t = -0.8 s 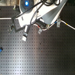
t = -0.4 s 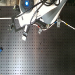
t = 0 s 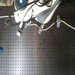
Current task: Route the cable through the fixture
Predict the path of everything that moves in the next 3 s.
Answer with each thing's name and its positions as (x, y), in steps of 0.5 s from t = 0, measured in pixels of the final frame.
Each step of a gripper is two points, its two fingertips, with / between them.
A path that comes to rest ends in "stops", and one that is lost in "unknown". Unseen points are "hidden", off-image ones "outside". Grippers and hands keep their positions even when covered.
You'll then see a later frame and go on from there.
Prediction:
robot's right gripper: (30, 19)/(30, 19) (29, 19)/(29, 19) (29, 19)/(30, 19) (31, 19)/(32, 19) (33, 17)/(34, 17) (31, 14)/(31, 14) (28, 14)/(29, 14)

